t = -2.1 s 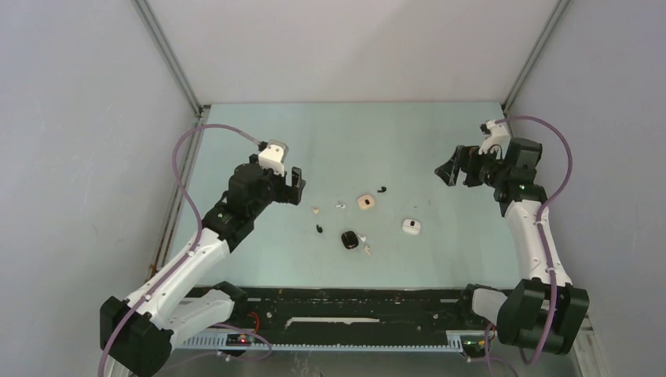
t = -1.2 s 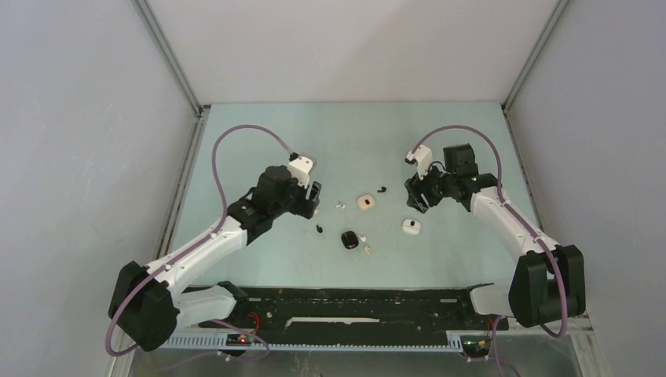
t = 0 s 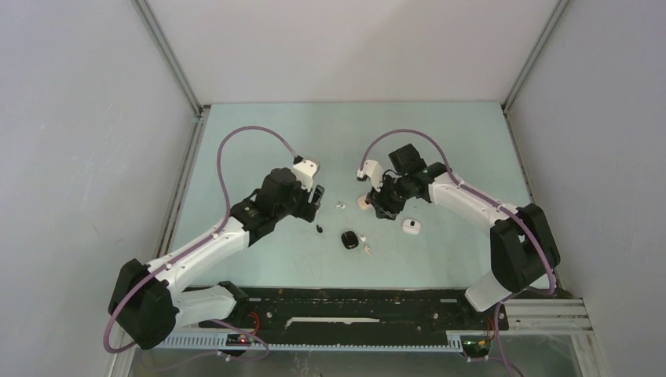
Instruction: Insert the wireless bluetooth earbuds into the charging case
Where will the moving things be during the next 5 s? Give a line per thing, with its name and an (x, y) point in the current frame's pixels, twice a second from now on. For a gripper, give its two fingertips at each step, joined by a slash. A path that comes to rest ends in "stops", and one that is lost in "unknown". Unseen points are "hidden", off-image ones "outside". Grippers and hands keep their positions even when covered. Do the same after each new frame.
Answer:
robot's left gripper: (299, 193)/(319, 204) (293, 192)/(314, 203) (289, 192)/(311, 203) (288, 192)/(310, 203) (288, 192)/(310, 203) (326, 186)/(344, 193) (357, 196)/(365, 197) (365, 200)/(369, 199) (360, 206)/(367, 205) stops
robot's right gripper: (377, 216)/(382, 204) (367, 196)/(367, 178) (371, 212)/(367, 194) (368, 213)/(365, 198) (368, 210)/(367, 198) (374, 194)/(377, 179) (374, 210)/(376, 195) (370, 216)/(371, 201) stops

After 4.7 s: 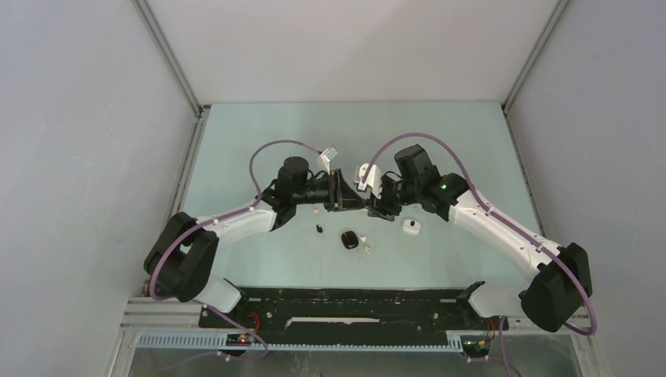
beige charging case: (370, 204) (369, 204) (364, 202) (357, 205) (354, 219) stops
robot's left gripper: (364, 207)/(368, 205) (366, 209)/(368, 208) (366, 208)/(368, 208) (350, 208)/(352, 211) (349, 222)/(350, 227) (351, 226)/(352, 230) (352, 228)/(352, 233) (351, 221)/(353, 233) (352, 225)/(354, 236) (354, 230)/(354, 234) (354, 227)/(354, 231)
robot's right gripper: (368, 213)/(370, 198) (368, 213)/(370, 198) (369, 213)/(372, 196) (391, 189)/(392, 174) (375, 225)/(373, 208) (365, 235)/(362, 222) (361, 231)/(360, 226) (361, 230)/(361, 224) (363, 230)/(362, 224) (363, 230)/(363, 225) (363, 227)/(362, 219)

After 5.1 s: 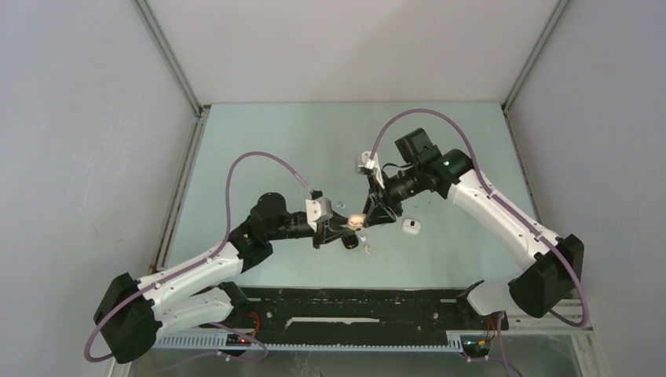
beige charging case: (357, 221) (360, 220) (336, 190) (311, 173) stops
robot's left gripper: (354, 227)/(355, 230) (355, 228)/(355, 231) (334, 196)/(336, 199) (312, 180)/(315, 183) stops
robot's right gripper: (363, 224)/(363, 216) (372, 211)/(370, 201) (394, 210)/(395, 206) (363, 211)/(364, 208) (364, 236)/(364, 231) (366, 242)/(367, 237) (368, 248)/(368, 242) (367, 248)/(366, 242) stops

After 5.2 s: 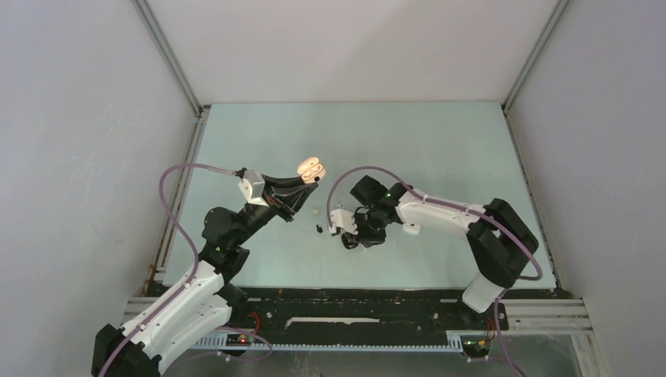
beige charging case: (311, 171) (314, 173) (316, 175) (320, 179) (328, 190) (333, 197) stops
beige earbud: hidden hidden hidden (361, 150) (343, 170) (330, 184) (329, 189) (328, 193) stops
robot's left gripper: (313, 178)/(315, 181) (316, 179)/(318, 182) (316, 177)/(319, 179) (322, 188)/(324, 191) (333, 203)/(334, 207) stops
robot's right gripper: (366, 245)/(365, 241) (367, 206)/(367, 202) (372, 148)/(374, 143) (360, 155)/(361, 149) (337, 180)/(337, 175) (329, 188)/(329, 184) (331, 191)/(330, 187) (330, 196)/(329, 192) stops

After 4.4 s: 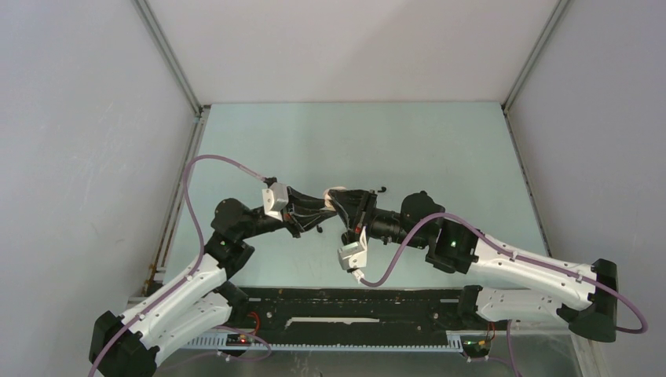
beige charging case: (335, 198) (335, 198) (335, 198) (333, 196) (332, 195) (330, 193) (329, 191) (327, 190) (325, 187) (320, 176) (307, 171)
beige earbud: (328, 195) (328, 195) (328, 196) (328, 194) (329, 193) (326, 192) (323, 191) hidden hidden (316, 296) (309, 294)
robot's left gripper: (335, 206)/(336, 210) (335, 206)/(336, 210) (335, 207)/(336, 211) (335, 207)/(336, 211) (332, 203)/(333, 207) (331, 199)/(332, 203) (330, 199)/(331, 203) (329, 200)/(331, 203) (327, 196)/(328, 199) (319, 186)/(321, 188) (306, 181)/(309, 183)
robot's right gripper: (328, 197)/(328, 194) (328, 197)/(328, 194) (329, 197)/(329, 194) (329, 197)/(329, 195) (330, 194)/(329, 191) (324, 189)/(324, 186) (322, 190)/(322, 188) (322, 191)/(323, 189) (325, 188)/(325, 188) (369, 173)/(369, 173) (379, 239)/(377, 223)

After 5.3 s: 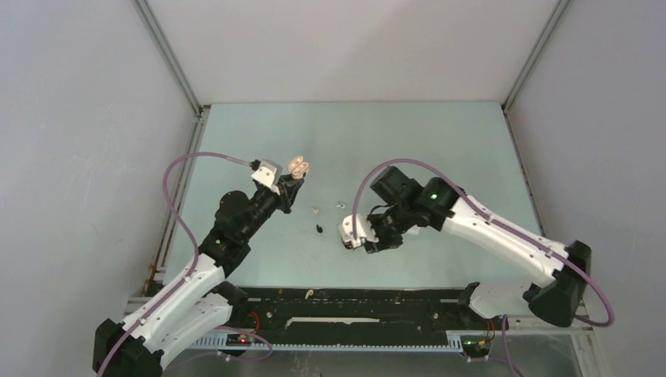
beige charging case: (299, 167) (278, 157) (271, 155) (271, 154) (271, 152) (273, 153) (275, 153) (278, 153) (285, 155) (289, 157) (290, 157)
beige earbud: (309, 294) hidden hidden hidden hidden hidden hidden hidden (380, 237) stops
robot's left gripper: (298, 176)/(301, 178) (280, 167)/(283, 168) (273, 164)/(277, 164) (273, 163)/(276, 164) (274, 162)/(277, 162) (275, 161)/(278, 162) (278, 162)/(281, 163) (281, 163)/(284, 164) (288, 165)/(290, 166) stops
robot's right gripper: (370, 252)/(366, 244) (328, 279)/(320, 273) (312, 285)/(302, 281) (313, 293)/(303, 290) (313, 295)/(304, 293) (314, 291)/(311, 290) (342, 258)/(339, 257) (385, 243)/(381, 241) (387, 218)/(382, 207) (372, 226)/(377, 219) (372, 233)/(379, 226)

